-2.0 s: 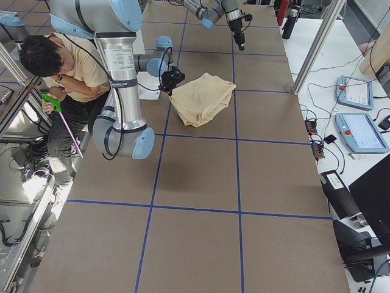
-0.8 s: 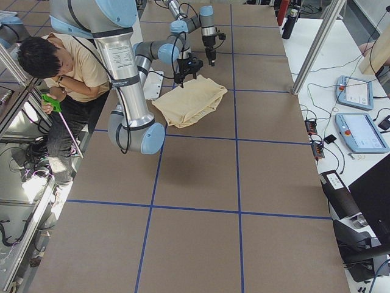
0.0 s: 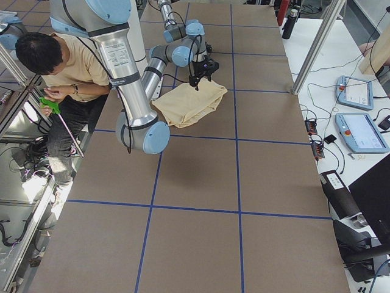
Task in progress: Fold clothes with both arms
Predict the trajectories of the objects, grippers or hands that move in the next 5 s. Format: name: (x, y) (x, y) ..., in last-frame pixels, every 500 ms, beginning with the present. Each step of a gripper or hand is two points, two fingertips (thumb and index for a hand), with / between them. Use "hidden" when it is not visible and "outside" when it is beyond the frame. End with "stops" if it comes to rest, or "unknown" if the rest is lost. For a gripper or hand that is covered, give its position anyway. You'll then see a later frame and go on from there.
cream yellow shirt: (190, 101) (190, 101) (190, 101) (196, 97) (208, 91) (220, 84) stops
hand on the right: (48, 89)/(44, 91) (49, 90)/(46, 94) (50, 92)/(47, 96) (53, 96)/(51, 101) (58, 103)/(56, 107) (63, 109)/(62, 113) (62, 106)/(60, 110) (60, 103)/(58, 107) stops
robot's left gripper: (198, 75)/(200, 77) (198, 75)/(200, 78) (198, 77)/(199, 78) (206, 73)/(206, 73) (230, 65)/(230, 66) (250, 67)/(250, 68) (246, 57)/(247, 59) (244, 51)/(244, 53) stops
robot's right gripper: (209, 82)/(198, 90) (209, 83)/(198, 91) (209, 85)/(197, 93) (208, 87)/(196, 95) (208, 86)/(196, 94) (207, 83)/(196, 91) (200, 82)/(189, 90) (196, 83)/(184, 90) (198, 85)/(187, 91) (196, 88)/(187, 93) (195, 89)/(186, 93)

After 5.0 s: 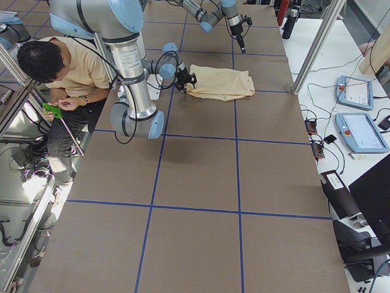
hand on the right: (61, 101)/(58, 104) (58, 102)/(54, 104) (64, 106)/(59, 108) (70, 110)/(65, 112) (59, 88)/(54, 89) (50, 71)/(44, 70) stops
robot's left gripper: (243, 51)/(244, 53) (243, 51)/(244, 53) (244, 51)/(245, 53) (244, 51)/(245, 52) (243, 50)/(244, 52) (243, 50)/(244, 52) (243, 50)/(244, 52) (243, 49)/(244, 51) (242, 49)/(244, 51) (229, 51)/(230, 51) (199, 58)/(202, 58)
robot's right gripper: (195, 89)/(186, 93) (193, 90)/(185, 94) (192, 90)/(185, 94) (192, 90)/(185, 93) (193, 89)/(191, 90) (191, 89)/(191, 90) (189, 89)/(189, 89) (189, 89)/(188, 89) (188, 89)/(188, 89) (185, 89)/(185, 90) (184, 90)/(183, 90)

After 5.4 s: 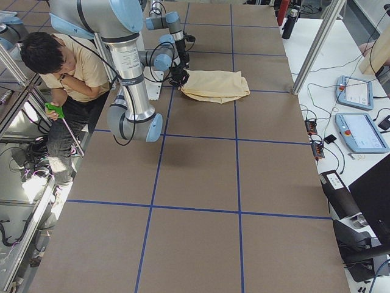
cream yellow shirt: (214, 85) (214, 85) (214, 85) (212, 85) (210, 84) (211, 84) (216, 85) (220, 84) (225, 83) stops
robot's left gripper: (185, 67)/(188, 68) (183, 70)/(186, 71) (183, 71)/(186, 72) (185, 71)/(185, 71) (180, 61)/(180, 61) (192, 56)/(193, 56) (215, 57)/(215, 57) (231, 62)/(231, 62) (246, 58)/(250, 59) (250, 50)/(254, 52) (247, 33)/(248, 37)
robot's right gripper: (183, 90)/(183, 90) (183, 90)/(183, 90) (183, 90)/(183, 90) (183, 90)/(183, 90) (182, 83)/(182, 84) (197, 80)/(196, 80) (218, 81)/(217, 81) (232, 86)/(231, 86) (255, 86)/(247, 89) (264, 84)/(252, 91) (266, 103)/(258, 113)

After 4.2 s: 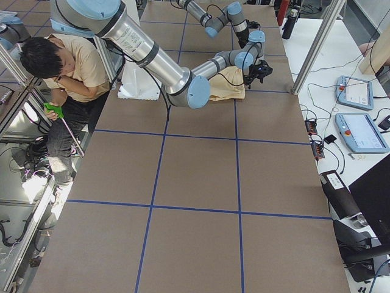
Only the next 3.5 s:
robot's left gripper: (248, 55)/(253, 56) (249, 46)/(252, 48) (247, 25)/(246, 29) (242, 2)/(238, 9) outside outside stops
robot's right gripper: (260, 83)/(249, 89) (265, 89)/(253, 97) (268, 111)/(260, 122) (253, 136)/(251, 151) (225, 151)/(224, 168) (216, 151)/(215, 170) (210, 156)/(209, 175) (204, 170)/(203, 189)

